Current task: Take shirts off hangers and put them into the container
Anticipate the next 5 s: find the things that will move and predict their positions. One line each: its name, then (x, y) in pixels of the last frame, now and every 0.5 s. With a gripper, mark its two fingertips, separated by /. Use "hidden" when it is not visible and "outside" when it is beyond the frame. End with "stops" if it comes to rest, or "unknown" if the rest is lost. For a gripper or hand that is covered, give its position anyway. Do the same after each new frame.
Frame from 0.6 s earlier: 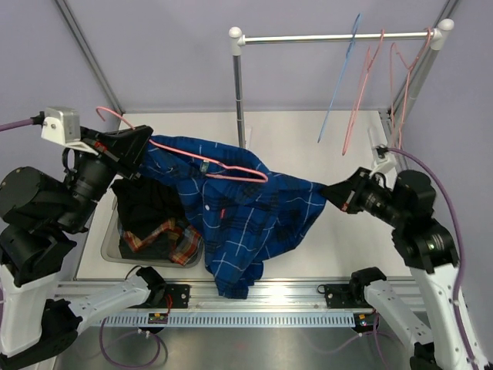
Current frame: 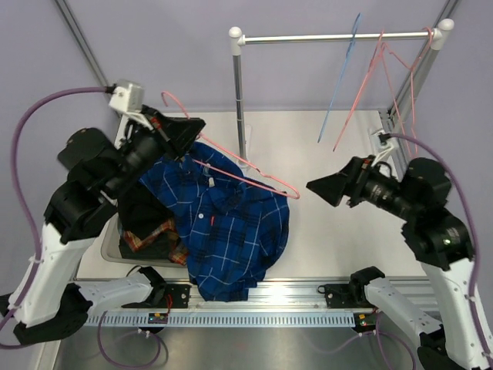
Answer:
blue plaid shirt: (223, 217) (223, 220) (223, 223) (221, 220) (220, 221) (221, 223) (197, 209) (139, 174) (81, 139) (140, 131) (145, 141)
pink wire hanger: (225, 159) (236, 168) (248, 177) (259, 165) (291, 123) (307, 121) (309, 115) (300, 91) (290, 68) (284, 88) (283, 94)
robot's left gripper: (204, 120)/(205, 120) (244, 144)/(244, 144) (238, 139)/(243, 141) (153, 143)/(184, 154) (192, 184)/(220, 192) (196, 200)/(219, 208) (211, 199)/(212, 199) (129, 134)/(130, 134) (50, 91)/(50, 91) (123, 78)/(124, 78) (119, 85)/(119, 85)
robot's right gripper: (308, 183)/(323, 180) (292, 183)/(304, 173) (278, 197)/(278, 197) (290, 192)/(290, 192) (321, 166)/(321, 166) (339, 160)/(339, 160) (323, 157)/(323, 157) (285, 118)/(285, 118) (294, 110)/(294, 110) (287, 126)/(287, 126) (271, 135)/(302, 135)

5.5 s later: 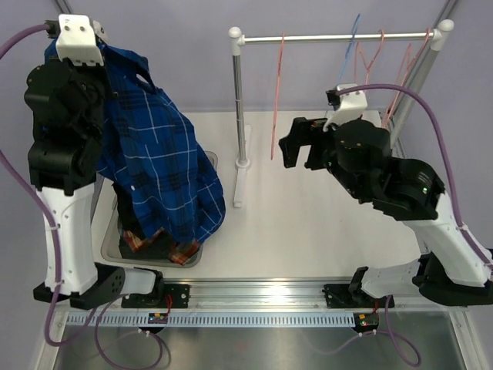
blue plaid shirt: (149, 145) (133, 135) (112, 136) (103, 146) (133, 151) (158, 166) (163, 183) (166, 202) (177, 198) stops
grey plastic container: (159, 207) (159, 207) (159, 207) (159, 207) (159, 207) (159, 207) (159, 207) (159, 207) (167, 202) (172, 199) (168, 202)
robot's left gripper: (96, 63)/(96, 63) (66, 53)/(66, 53) (21, 56)/(22, 56) (9, 68)/(10, 68) (118, 72)/(119, 72) (171, 106)/(172, 106) (163, 149)/(163, 149) (167, 190)/(168, 190) (198, 196)/(199, 196) (194, 192)/(213, 185) (159, 178)/(185, 167)
robot's right gripper: (283, 140)/(318, 136) (311, 146)/(347, 141) (297, 151)/(332, 142) (302, 155)/(336, 144) (302, 161)/(336, 150) (309, 164)/(343, 153) (315, 165)/(348, 155) (313, 166)/(345, 156) (325, 168)/(356, 159) (328, 170)/(359, 162) (322, 171)/(353, 162)

